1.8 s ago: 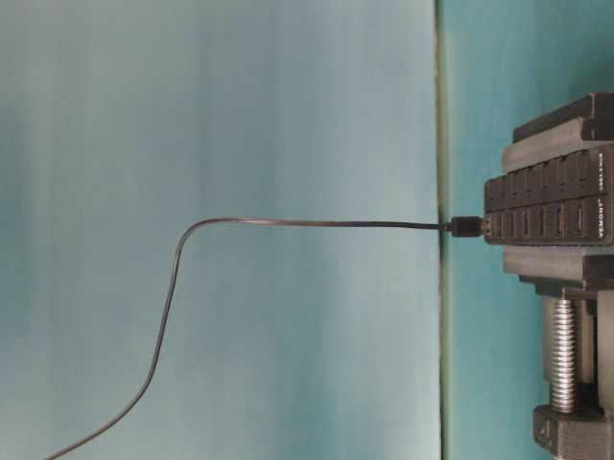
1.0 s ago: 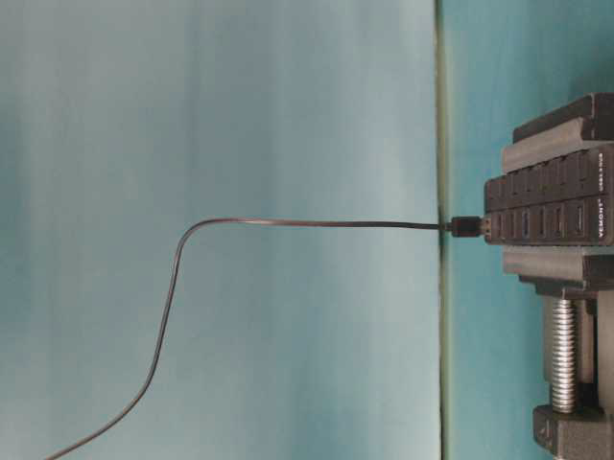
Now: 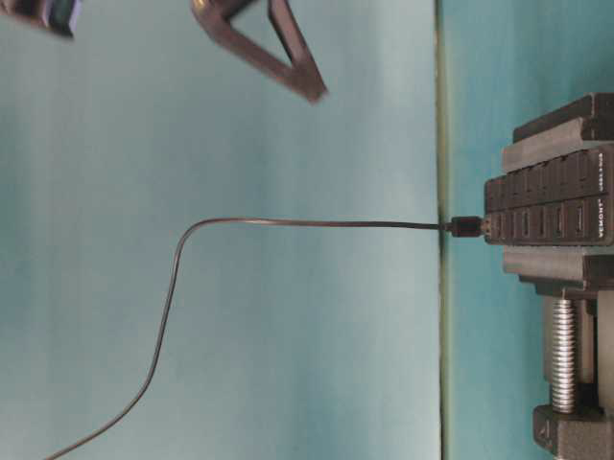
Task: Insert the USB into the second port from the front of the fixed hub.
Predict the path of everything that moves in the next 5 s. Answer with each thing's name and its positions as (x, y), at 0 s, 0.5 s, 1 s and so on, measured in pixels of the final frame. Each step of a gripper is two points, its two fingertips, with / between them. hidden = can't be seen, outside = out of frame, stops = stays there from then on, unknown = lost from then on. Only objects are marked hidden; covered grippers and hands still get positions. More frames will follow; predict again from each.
robot's right gripper: (319, 93)/(319, 93) (378, 168)/(378, 168) (430, 199)/(430, 199) (429, 207)/(428, 207) (457, 217)/(418, 207) (465, 243)/(426, 230) (469, 250)/(430, 236) (463, 245)/(437, 236) (460, 239)/(448, 235) (457, 238)/(451, 236) (457, 240)/(452, 238)

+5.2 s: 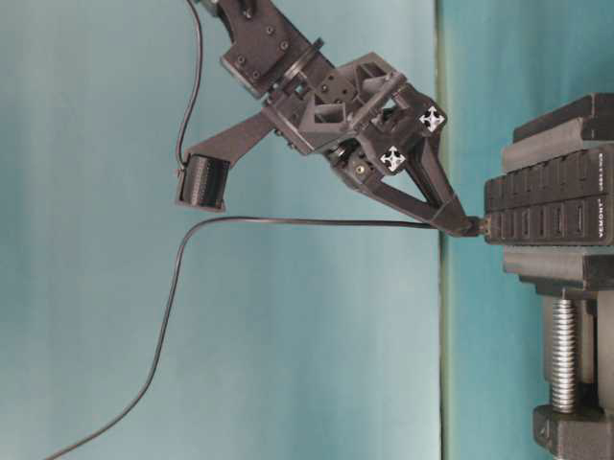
black USB plug with cable: (466, 226) (440, 225) (394, 230) (387, 233) (420, 226) (473, 226) (501, 227) (510, 225) (522, 221) (530, 216) (533, 219)
robot's right gripper: (457, 239)/(452, 237) (429, 236)/(425, 235) (378, 239)/(374, 239) (372, 242)/(369, 241) (403, 230)/(400, 230) (460, 242)/(456, 242) (491, 241)/(485, 240) (494, 239)/(489, 239) (513, 236)/(507, 236) (524, 222)/(517, 223) (524, 229)/(517, 230)

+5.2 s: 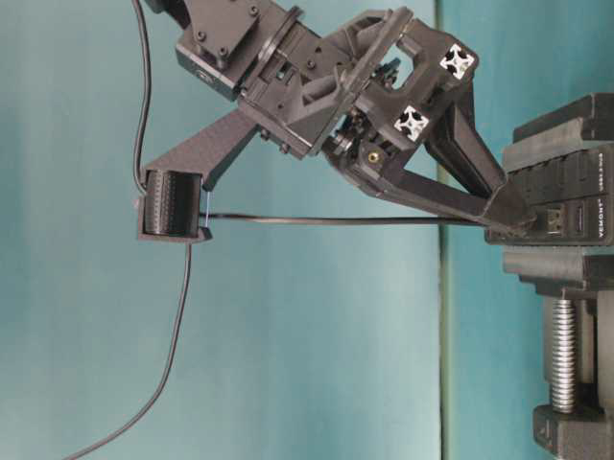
robot's right gripper: (525, 233)/(518, 233) (537, 231)/(529, 231) (549, 224)/(541, 224) (554, 220)/(547, 220) (566, 216)/(559, 216) (558, 216)/(550, 216) (567, 218)/(540, 221) (564, 220)/(512, 226) (557, 225)/(506, 230) (489, 191)/(449, 201) (433, 144)/(403, 161)

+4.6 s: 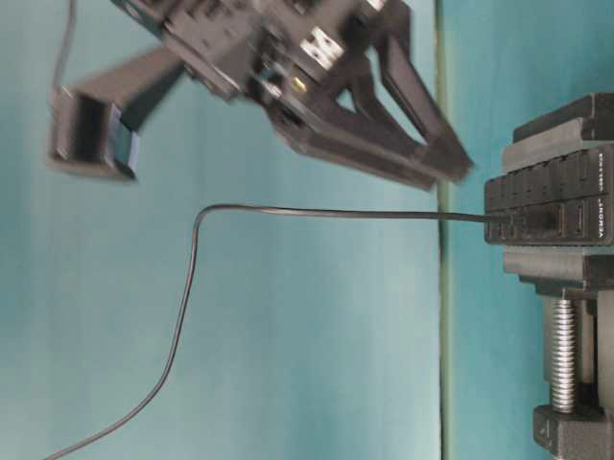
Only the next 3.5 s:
robot's right gripper: (471, 179)/(433, 191) (425, 138)/(396, 156) (395, 102)/(371, 126) (379, 91)/(358, 117) (384, 88)/(362, 115) (387, 86)/(365, 113) (390, 86)/(368, 113) (397, 86)/(374, 113)

